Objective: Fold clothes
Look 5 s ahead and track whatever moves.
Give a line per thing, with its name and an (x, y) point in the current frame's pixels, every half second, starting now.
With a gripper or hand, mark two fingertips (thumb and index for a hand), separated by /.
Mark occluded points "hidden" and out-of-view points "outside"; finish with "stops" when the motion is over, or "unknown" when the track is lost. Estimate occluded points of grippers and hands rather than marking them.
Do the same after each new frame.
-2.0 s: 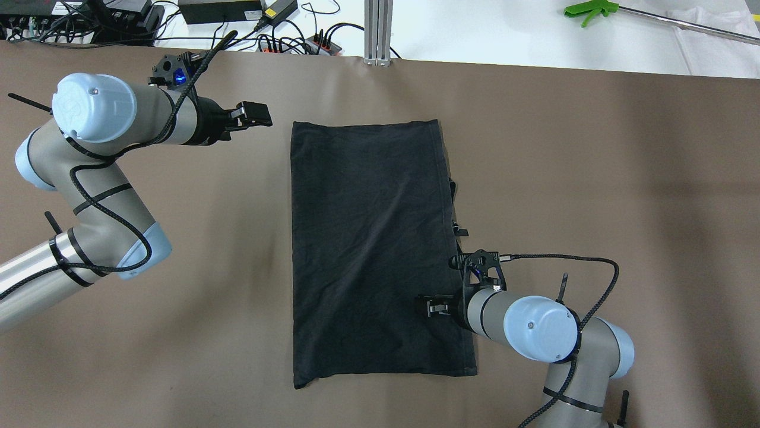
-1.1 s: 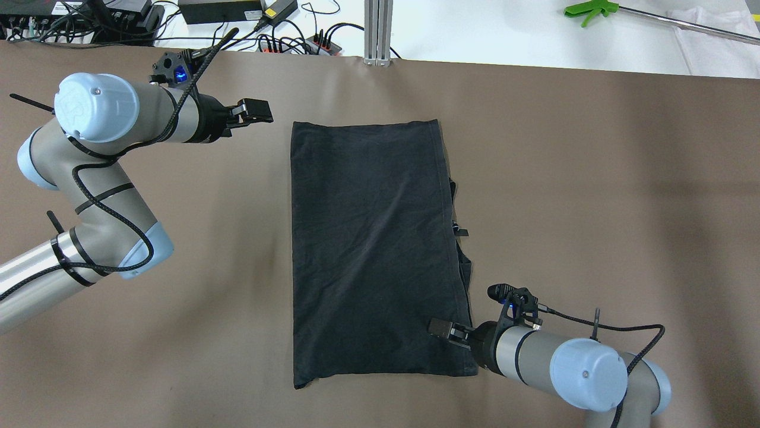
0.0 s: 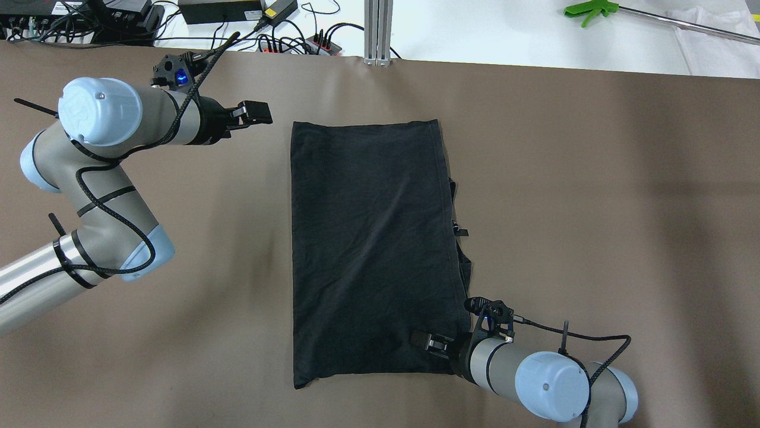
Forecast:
robot's left gripper: (231, 129)/(270, 117) (234, 133)/(272, 121) (234, 132)/(273, 121) (235, 133)/(274, 121) (238, 185)/(274, 163) (265, 280)/(298, 257) (277, 347)/(310, 327) (267, 371)/(301, 353) (263, 376)/(298, 359) (265, 380)/(298, 365) (287, 372)/(291, 370)
robot's right gripper: (417, 336)/(452, 348) (405, 332)/(438, 343) (416, 335)/(420, 336) (413, 335)/(416, 336) (406, 337)/(409, 338) (403, 335)/(406, 336) stops

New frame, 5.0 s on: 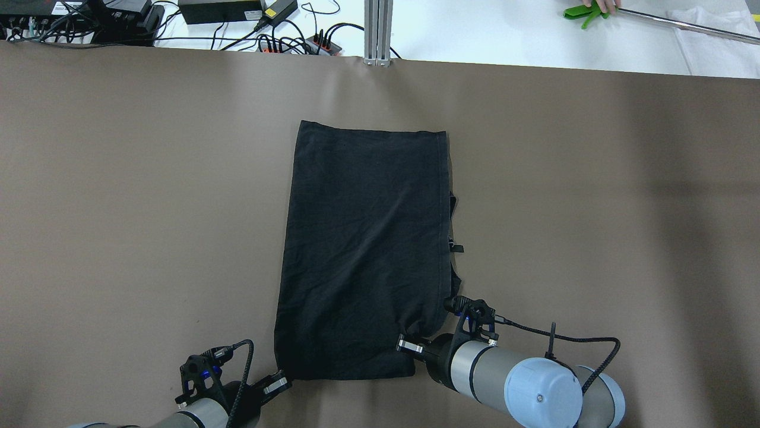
black garment: (369, 256) (369, 290) (371, 291) (374, 286) (375, 251) (377, 247) (379, 241) stops
person's hand: (588, 5)/(606, 13) outside outside (589, 13)/(600, 13) (591, 14)/(602, 13) (591, 13)/(602, 13) (592, 14)/(603, 12) (589, 18)/(602, 18) (586, 22)/(598, 21) (583, 23)/(596, 23) (571, 26)/(584, 27)
robot's left gripper: (286, 372)/(291, 370) (280, 372)/(281, 371) (277, 387)/(278, 387) (280, 349)/(282, 348) (294, 283)/(295, 283) (310, 228)/(311, 227) (312, 208)/(313, 207) (310, 205)/(311, 205) (309, 205)/(311, 204) (282, 190)/(309, 174) (243, 177)/(278, 156)
robot's right gripper: (400, 340)/(403, 341) (389, 368)/(392, 368) (385, 406)/(388, 406) (399, 347)/(402, 347) (401, 281)/(404, 282) (405, 242)/(407, 243) (405, 223)/(408, 225) (407, 218)/(409, 219) (398, 209)/(419, 221) (384, 201)/(418, 221) (379, 207)/(415, 225)

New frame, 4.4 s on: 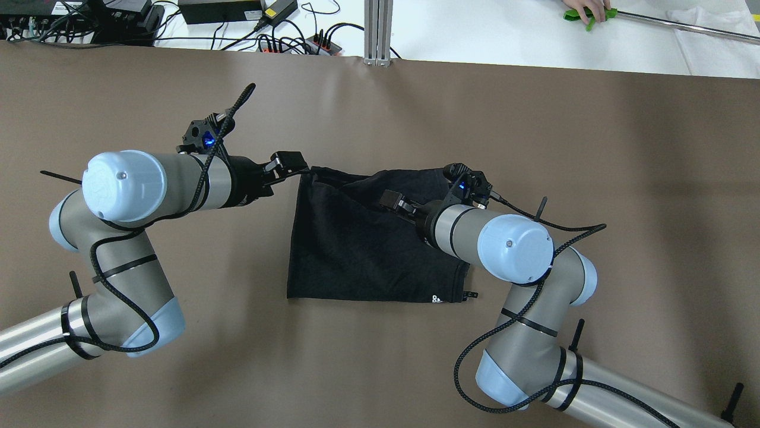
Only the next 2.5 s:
green-handled reacher tool: (659, 21) (655, 24) (651, 28) (647, 31) (643, 29) (642, 29)
person's hand: (587, 23)/(598, 21) (574, 25)/(587, 26) (561, 28)/(576, 31) (548, 31)/(565, 35) (550, 29)/(566, 32) (559, 24)/(571, 24)
robot's left gripper: (292, 195)/(314, 182) (258, 182)/(293, 162) (170, 157)/(208, 142) (53, 138)/(98, 132) outside outside
robot's right gripper: (388, 202)/(421, 222) (377, 205)/(412, 224) (428, 202)/(468, 213) (579, 197)/(626, 189) (749, 210)/outside outside

